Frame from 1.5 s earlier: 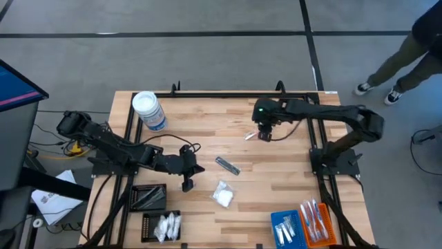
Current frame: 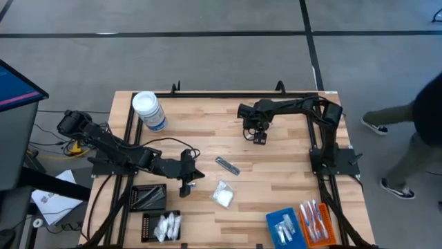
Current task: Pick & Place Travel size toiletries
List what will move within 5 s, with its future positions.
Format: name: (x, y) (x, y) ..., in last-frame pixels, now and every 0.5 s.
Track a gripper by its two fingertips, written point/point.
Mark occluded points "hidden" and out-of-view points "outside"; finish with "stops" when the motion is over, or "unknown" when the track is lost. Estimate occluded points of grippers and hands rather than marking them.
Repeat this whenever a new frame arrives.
pink toothbrush in clear wrapper: (257, 133) (251, 123) (244, 112) (256, 133) (281, 172) (298, 201) (299, 215) (302, 217) (304, 219) stops
robot's right gripper: (262, 136)/(263, 127) (261, 133)/(261, 132) (250, 119)/(250, 119) (257, 132)/(257, 132) (285, 179)/(285, 179) (304, 212)/(304, 212) (301, 224)/(301, 224) (310, 228)/(310, 228) (325, 226)/(325, 226) (321, 228)/(321, 228) (318, 227)/(320, 226)

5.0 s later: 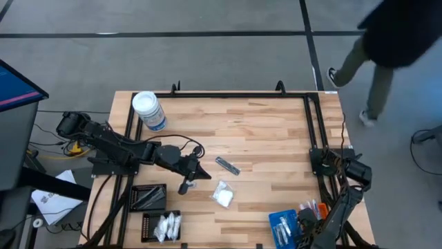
robot's left gripper: (211, 178)/(211, 178) (212, 178)/(212, 178) (212, 179)/(212, 179) (211, 179)/(211, 179) (210, 184)/(210, 184) (206, 194)/(206, 194) (201, 198)/(201, 198) stops
robot's right gripper: (318, 227)/(320, 226) (318, 224)/(327, 221) (320, 226)/(321, 225) (321, 224)/(321, 224) (302, 209)/(302, 209) (275, 187)/(275, 187) (249, 179)/(249, 179) (230, 190)/(230, 190) (232, 189)/(232, 189) (228, 191)/(231, 183) (229, 184)/(231, 178)

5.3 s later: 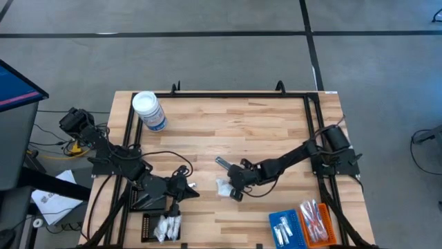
clear bag of white cotton: (226, 188) (223, 188) (221, 188) (219, 188) (218, 189) (217, 189) (214, 193) (210, 197) (199, 205) (183, 216) (168, 226)
robot's left gripper: (200, 196)/(200, 196) (201, 195)/(201, 195) (216, 201)/(215, 205) (215, 191)/(213, 201) (216, 193)/(214, 201) (213, 193)/(211, 200) (210, 193)/(210, 193) (208, 197)/(208, 197) (207, 199)/(207, 199) (176, 199)/(176, 199) (162, 221)/(162, 221)
robot's right gripper: (230, 183)/(231, 180) (227, 184)/(227, 184) (227, 183)/(227, 183) (222, 179)/(222, 179) (218, 185)/(218, 185) (218, 186)/(218, 186) (218, 186)/(218, 186) (220, 187)/(219, 184) (221, 196)/(217, 184) (218, 187)/(215, 172) (216, 177)/(214, 162)

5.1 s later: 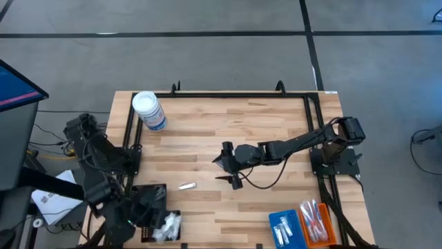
clear bag of white cotton: (165, 228) (157, 232) hidden hidden hidden hidden hidden (159, 225) stops
robot's left gripper: (165, 224)/(165, 224) (158, 217)/(158, 217) (163, 220)/(163, 220) (162, 224)/(162, 224) (164, 224)/(164, 224) (161, 224)/(163, 224) (157, 219)/(164, 221) (140, 233)/(141, 233) (145, 230)/(145, 230) (150, 231)/(150, 231) (151, 218)/(151, 218)
robot's right gripper: (215, 177)/(212, 162) (212, 173)/(208, 159) (212, 167)/(207, 153) (213, 174)/(207, 159) (212, 172)/(207, 157) (212, 172)/(207, 157) (213, 172)/(207, 157) (216, 183)/(212, 174) (208, 197)/(208, 196) stops

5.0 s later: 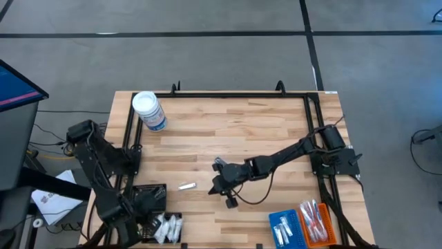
small white toothpaste tube: (187, 186) (187, 186) (187, 186) (187, 186) (187, 186) (190, 186) (197, 184) (209, 181) hidden hidden hidden
robot's left gripper: (151, 218)/(151, 218) (171, 198)/(171, 198) (175, 185)/(175, 185) (175, 183)/(175, 183) (176, 184)/(176, 184) (175, 186)/(175, 186) (177, 185)/(177, 185) (179, 176)/(179, 176) (181, 170)/(181, 170) (184, 162)/(184, 162) (184, 160)/(184, 160)
robot's right gripper: (209, 194)/(209, 194) (208, 192)/(208, 192) (200, 189)/(200, 187) (191, 194)/(190, 182) (189, 192)/(189, 180) (191, 191)/(191, 181) (193, 186)/(193, 184) (209, 182)/(209, 180) (268, 204)/(269, 201) (286, 232)/(288, 230) (282, 229)/(286, 225)

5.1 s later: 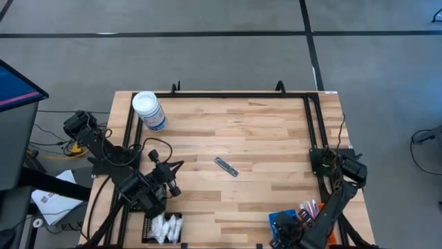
robot's left gripper: (184, 161)/(184, 161) (185, 162)/(185, 162) (194, 164)/(194, 164) (212, 159)/(212, 159) (218, 164)/(218, 164) (219, 163)/(219, 163) (217, 160)/(217, 161) (217, 160)/(217, 160) (217, 160)/(217, 160) (216, 163)/(216, 163) (214, 164)/(214, 164)
robot's right gripper: (282, 228)/(287, 224) (282, 223)/(290, 214) (250, 188)/(254, 181) (244, 152)/(244, 152) (231, 158)/(231, 158) (232, 158)/(232, 158) (232, 159)/(232, 159) (232, 159)/(232, 159) (232, 159)/(232, 159) (233, 159)/(233, 159) (237, 162)/(240, 158)

